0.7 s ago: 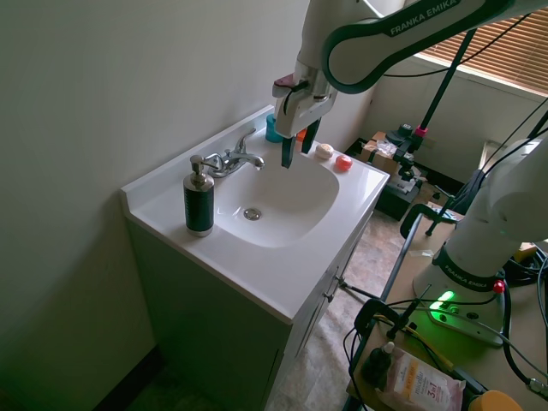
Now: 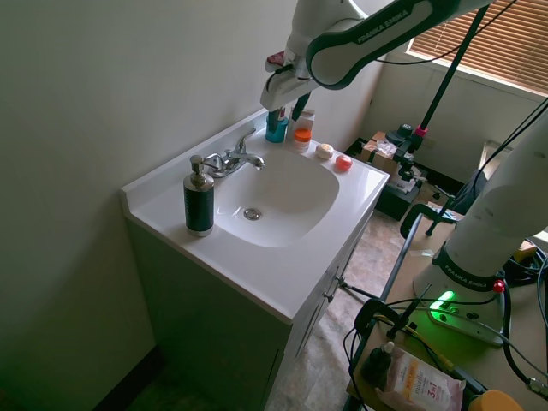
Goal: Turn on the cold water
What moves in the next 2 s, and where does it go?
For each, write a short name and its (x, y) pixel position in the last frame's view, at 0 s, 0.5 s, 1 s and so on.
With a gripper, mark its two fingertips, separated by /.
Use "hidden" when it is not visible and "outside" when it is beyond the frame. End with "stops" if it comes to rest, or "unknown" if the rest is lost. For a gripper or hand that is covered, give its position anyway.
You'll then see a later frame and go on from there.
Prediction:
robot gripper: (272, 134)/(294, 121) (261, 133)/(282, 120) (249, 133)/(270, 120) (252, 138)/(274, 126) (262, 146)/(284, 134)

